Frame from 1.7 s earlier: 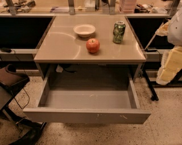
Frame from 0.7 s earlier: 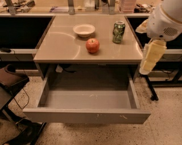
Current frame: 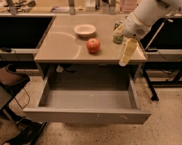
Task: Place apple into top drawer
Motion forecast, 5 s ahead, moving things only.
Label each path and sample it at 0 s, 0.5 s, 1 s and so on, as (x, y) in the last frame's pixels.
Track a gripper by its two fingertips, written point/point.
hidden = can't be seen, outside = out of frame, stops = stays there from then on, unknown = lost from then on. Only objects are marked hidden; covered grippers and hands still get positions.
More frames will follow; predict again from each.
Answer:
robot gripper: (114, 34)/(122, 65) (107, 33)/(115, 64) (101, 34)/(109, 62) (96, 32)/(103, 57) (93, 25)/(97, 49) (91, 28)/(96, 51) (90, 32)/(94, 53) (89, 34)/(93, 54) (88, 37)/(91, 53) (87, 40)/(89, 51) (89, 40)/(91, 50)

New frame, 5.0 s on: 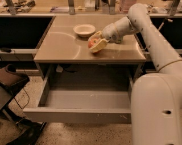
red apple: (95, 46) (104, 36) (113, 27) (120, 41) (113, 49) (104, 61) (96, 74) (95, 80) (93, 87) (92, 90) (93, 92)
robot gripper: (89, 40)/(91, 50) (98, 28)/(97, 43) (106, 17)/(104, 37) (113, 30)/(110, 51) (108, 39)/(104, 58) (100, 52)/(94, 69) (94, 66)/(87, 80) (94, 72)/(86, 84) (93, 78)/(83, 88) (93, 82)/(81, 91) (94, 84)/(83, 93)

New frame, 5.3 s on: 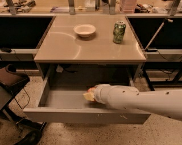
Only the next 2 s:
red apple: (94, 95) (94, 93) (94, 93) (95, 96) (98, 103)
robot gripper: (95, 87)/(84, 95) (95, 86)/(84, 94) (95, 86)/(84, 94) (98, 85)/(83, 95) (105, 82)/(78, 99)

